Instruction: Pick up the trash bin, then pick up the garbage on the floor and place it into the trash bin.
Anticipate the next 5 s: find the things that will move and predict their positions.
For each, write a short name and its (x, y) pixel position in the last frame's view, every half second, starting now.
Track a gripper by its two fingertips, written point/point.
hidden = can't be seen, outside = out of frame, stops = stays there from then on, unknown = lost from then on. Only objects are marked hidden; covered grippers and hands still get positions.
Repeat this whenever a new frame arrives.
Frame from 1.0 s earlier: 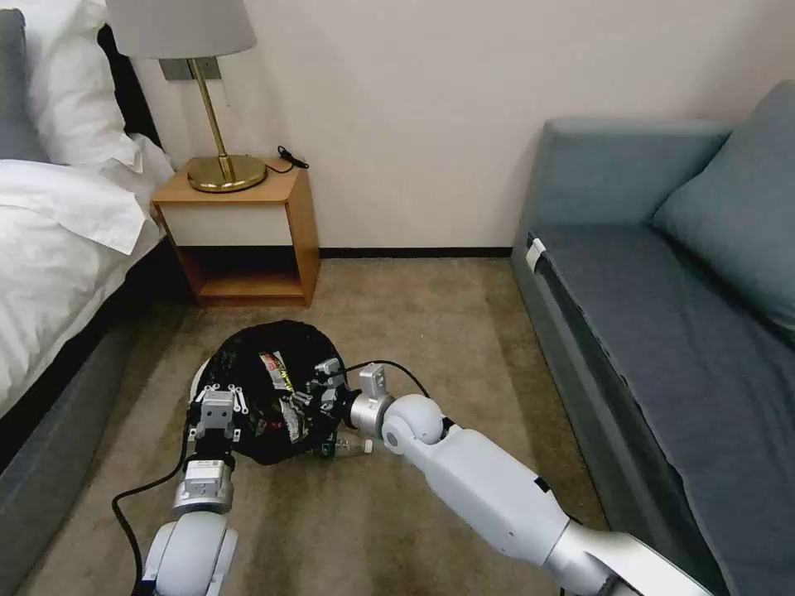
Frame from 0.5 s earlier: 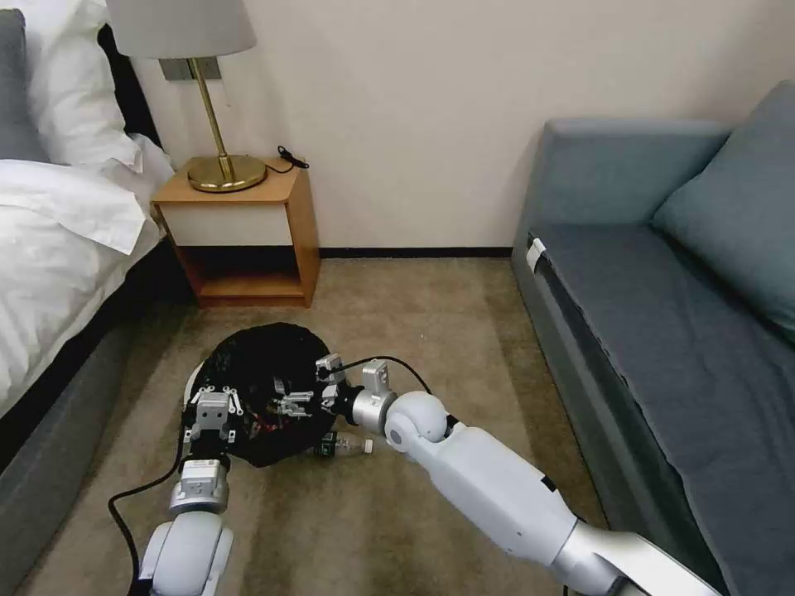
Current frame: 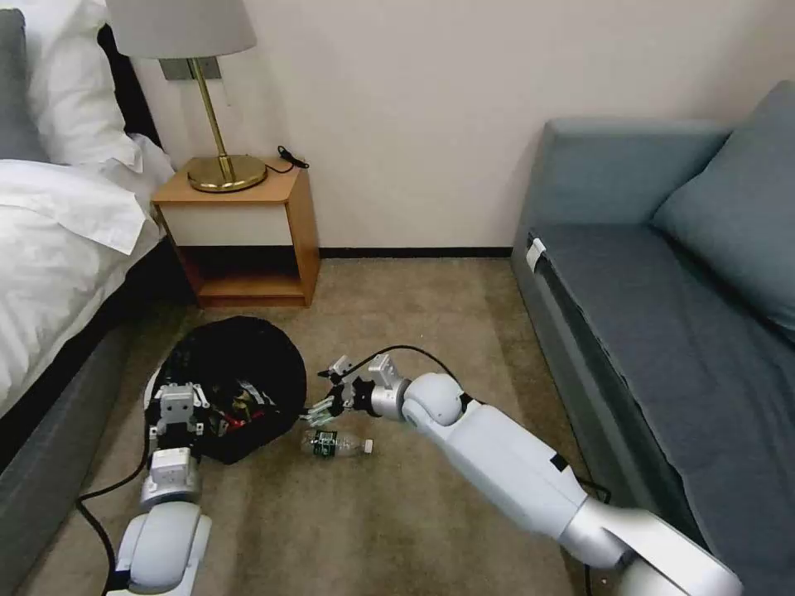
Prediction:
trash bin with black liner: (226, 390) (219, 384) (214, 379) (215, 383) (214, 382) (211, 380) (200, 375) (198, 375) (201, 378) (197, 379) (184, 382)
clear plastic bottle with green label: (337, 444) (337, 444) (337, 444) (337, 444) (337, 444) (337, 445) (337, 449) (335, 447) (334, 448) (327, 447) (322, 412)
dark printed snack wrapper: (252, 397) (242, 392) (235, 388) (236, 391) (235, 390) (232, 387) (221, 382) (221, 382) (223, 385) (220, 385) (207, 388)
robot's left gripper: (186, 362)/(189, 362) (150, 349)/(154, 348) (157, 355)/(160, 355) (156, 361)/(160, 360) (155, 358)/(159, 357) (150, 355)/(154, 355) (133, 354)/(137, 353) (133, 354)/(136, 353) (134, 357)/(137, 356) (133, 358)/(137, 358) (114, 359)/(118, 358)
robot's right gripper: (316, 375)/(287, 410) (356, 387)/(338, 422) (354, 419)/(341, 457) (371, 421)/(357, 457) (372, 422)/(359, 457) (342, 429)/(330, 466) (344, 430)/(335, 469) (355, 433)/(348, 464) (354, 441)/(351, 458) (349, 446)/(346, 458) (332, 419)/(327, 432)

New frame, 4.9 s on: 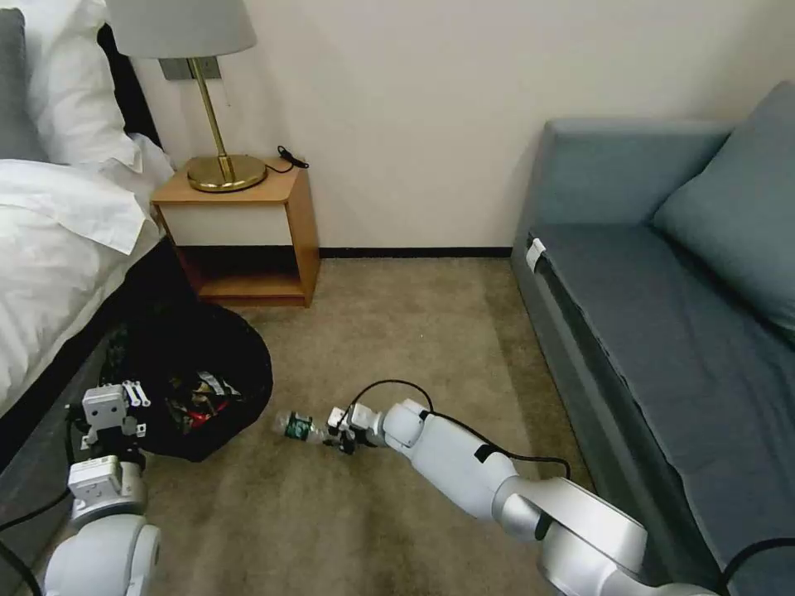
trash bin with black liner: (186, 381) (175, 384) (207, 384) (238, 368) (258, 359) (250, 360) (235, 360) (226, 360) (227, 376) (225, 389) (226, 389)
clear plastic bottle with green label: (308, 431) (379, 338) (368, 247) (291, 294) (263, 326) (262, 346) (261, 354) (254, 353) (250, 370) (246, 383) (247, 384)
dark printed snack wrapper: (209, 387) (199, 391) (229, 390) (256, 374) (273, 369) (264, 372) (254, 373) (250, 373) (246, 380) hidden hidden
robot's left gripper: (119, 359)/(122, 358) (105, 363)/(109, 362) (147, 362)/(151, 361) (176, 344)/(179, 344) (201, 339)/(204, 339) (194, 340)/(197, 340) (162, 354)/(165, 353) (159, 374)/(161, 372) (170, 381)/(178, 369) (128, 368)/(173, 343) (148, 369)/(216, 358)
robot's right gripper: (330, 428)/(326, 441) (403, 338)/(395, 346) (376, 274)/(365, 280) (308, 325)/(297, 333) (283, 355)/(270, 365) (306, 339)/(276, 366) (378, 283)/(344, 302) (429, 284)/(394, 299) (433, 287)/(398, 303) (456, 287)/(417, 297) (505, 315)/(463, 315)

